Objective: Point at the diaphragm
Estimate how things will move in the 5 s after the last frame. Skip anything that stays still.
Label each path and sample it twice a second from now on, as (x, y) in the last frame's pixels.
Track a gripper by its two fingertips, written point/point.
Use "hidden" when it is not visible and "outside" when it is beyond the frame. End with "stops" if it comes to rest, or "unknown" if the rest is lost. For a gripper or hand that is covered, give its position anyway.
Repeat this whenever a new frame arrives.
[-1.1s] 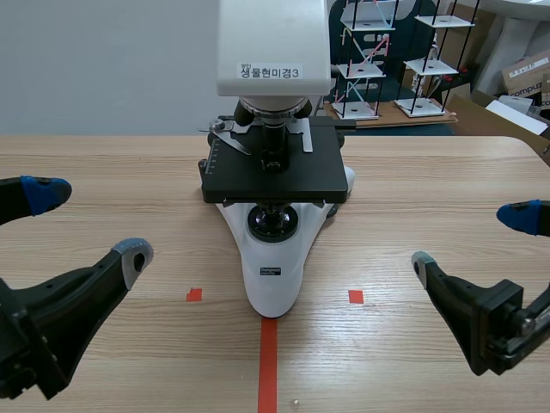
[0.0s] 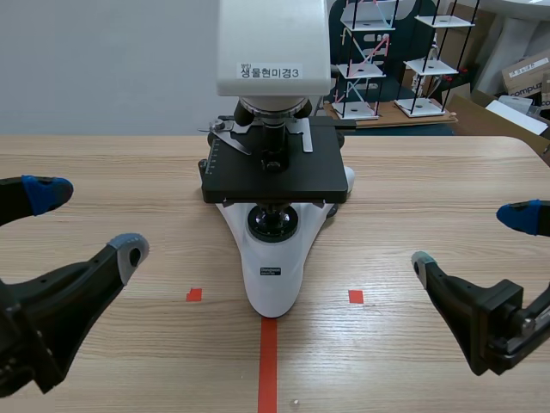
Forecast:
left gripper: (70, 189)/(140, 243) (115, 240)/(146, 264) (165, 268)/(172, 274) (222, 264)/(227, 269) (220, 243)/(225, 247) (222, 235)/(228, 239) (226, 231)/(232, 235) stops

